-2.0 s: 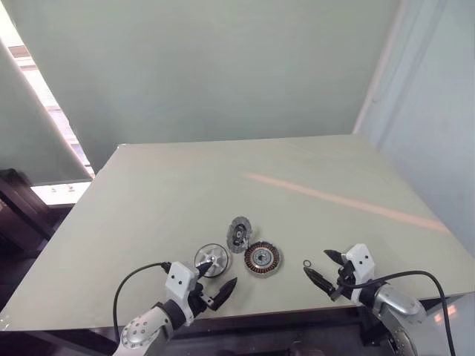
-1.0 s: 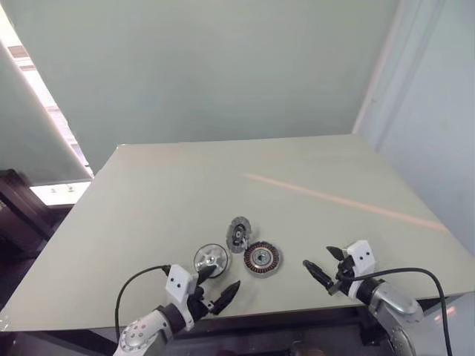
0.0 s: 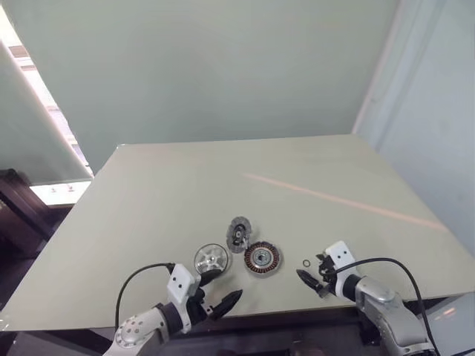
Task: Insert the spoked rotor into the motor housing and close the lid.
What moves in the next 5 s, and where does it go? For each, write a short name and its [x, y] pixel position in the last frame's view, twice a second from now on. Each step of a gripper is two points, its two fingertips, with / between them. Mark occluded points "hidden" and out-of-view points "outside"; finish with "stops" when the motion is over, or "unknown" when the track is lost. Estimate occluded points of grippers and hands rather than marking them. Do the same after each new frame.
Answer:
small black ring washer: [307, 263] [307, 263] [304, 261] [290, 247] [262, 249] [261, 256] stops
right gripper: [296, 269]/[315, 255] [300, 268]/[310, 260] [301, 263]/[307, 258] [288, 248]/[292, 244] [260, 251]/[265, 246] [261, 257]/[265, 254] stops

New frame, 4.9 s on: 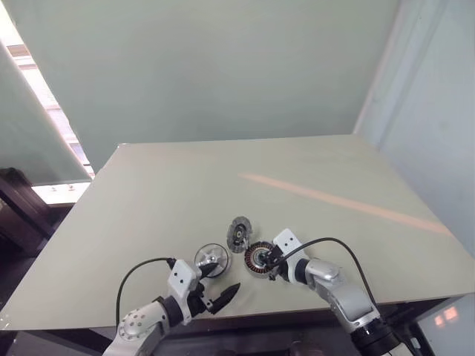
left gripper: [219, 263]/[240, 283] [219, 263]/[241, 283] [219, 263]/[241, 283] [219, 264]/[240, 283] [219, 265]/[240, 284] [219, 265]/[240, 284] [218, 266]/[240, 286] [217, 267]/[239, 287] [216, 270]/[237, 289] [208, 271]/[231, 288] [187, 268]/[210, 276]
right gripper: [260, 259]/[264, 255] [260, 259]/[264, 255] [251, 267]/[270, 250] [255, 259]/[270, 248] [259, 258]/[266, 253] [260, 257]/[264, 254] [260, 257]/[264, 254] [260, 256]/[264, 252] [258, 250]/[262, 245] [253, 257]/[271, 237] [259, 257]/[279, 238]

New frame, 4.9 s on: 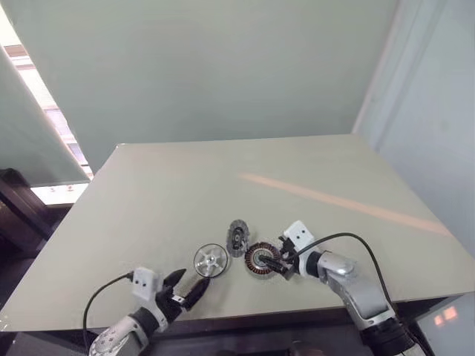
silver spoked rotor: [212, 260] [212, 260] [213, 260] [214, 266] [206, 267] [214, 260] [217, 258] [219, 257] [221, 256] [214, 252] [199, 245]
left gripper: [186, 268]/[209, 278] [190, 268]/[211, 266] [198, 268]/[213, 263] [204, 269]/[208, 267] [197, 269]/[199, 268] [187, 269]/[201, 262] [204, 266]/[213, 258] [214, 259]/[220, 252] [219, 257]/[222, 253] [211, 258]/[212, 255] [195, 252]/[196, 249]
right gripper: [258, 257]/[278, 237] [263, 258]/[283, 239] [264, 258]/[285, 238] [265, 258]/[286, 239] [266, 261]/[286, 241] [265, 262]/[284, 241] [265, 263]/[283, 242] [265, 263]/[284, 243] [266, 264]/[285, 243] [267, 267]/[285, 245] [270, 269]/[287, 247]

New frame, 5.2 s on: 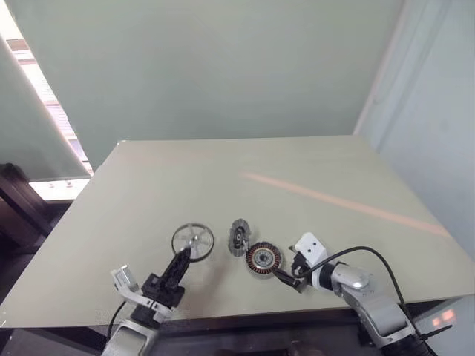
silver spoked rotor: [193, 242] [233, 236] [256, 240] [268, 251] [267, 251] [264, 252] [263, 254] [264, 256] [263, 264] stops
gray round motor lid: [238, 238] [238, 238] [238, 238] [238, 238] [238, 238] [238, 238] [238, 238] [238, 238] [254, 232] stops
left gripper: [188, 250]/[189, 247] [228, 243]/[230, 241] [251, 246]/[252, 243] [264, 255]/[266, 253] [263, 256]/[264, 253] [260, 256]/[262, 254] [260, 258]/[261, 255] [260, 252]/[264, 243] [256, 249]/[262, 242] [250, 246]/[260, 241] [246, 255]/[264, 253]
right gripper: [272, 269]/[289, 248] [277, 276]/[296, 255] [281, 278]/[299, 258] stops

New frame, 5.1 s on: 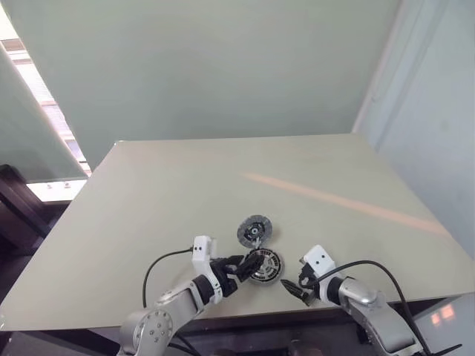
left gripper: [246, 257]/[264, 255] [255, 251]/[272, 254] [262, 255]/[274, 260] [267, 255]/[272, 258] [259, 245]/[263, 247] [244, 239]/[247, 241] [230, 242]/[234, 244] [217, 246]/[221, 247] [219, 266]/[221, 268] [229, 271]/[232, 274] [231, 271]/[234, 273]
right gripper: [281, 280]/[299, 260] [284, 272]/[304, 254] [286, 270]/[305, 252] [286, 270]/[305, 251] [288, 270]/[307, 251] [288, 270]/[307, 250] [289, 277]/[305, 255] [291, 284]/[303, 259] [289, 293]/[296, 260] [281, 293]/[277, 257] [276, 287]/[275, 255]

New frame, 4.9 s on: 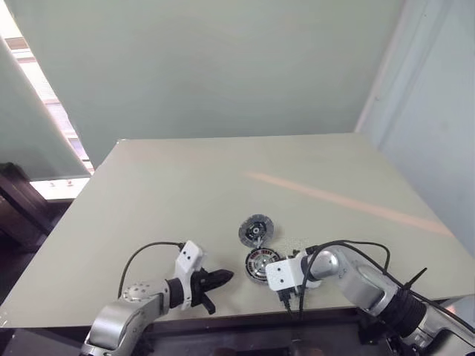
silver spoked rotor: [263, 264] [264, 260] [262, 259] [259, 258] stops
motor housing with copper coils: [264, 266] [264, 262] [262, 260] [259, 260] stops
gray round motor lid: [255, 231] [268, 229] [271, 228] [275, 230] [278, 231] [278, 232] [278, 232] [274, 235] [258, 248] stops
left gripper: [231, 271]/[234, 274] [234, 271]/[237, 272] [232, 270]/[235, 272] [229, 269]/[232, 271] [227, 268]/[230, 269] [227, 264]/[230, 266] [217, 261]/[220, 263] [221, 259]/[224, 260] [221, 258]/[224, 260] [222, 260]/[225, 261] [220, 264]/[223, 266]
right gripper: [277, 289]/[275, 257] [275, 283]/[272, 248] [264, 278]/[271, 247] [252, 273]/[269, 247] [240, 270]/[268, 246] [229, 277]/[267, 239] [235, 231]/[252, 202] [293, 217]/[302, 196] [249, 250]/[263, 226] [252, 242]/[263, 219] [258, 250]/[262, 227]

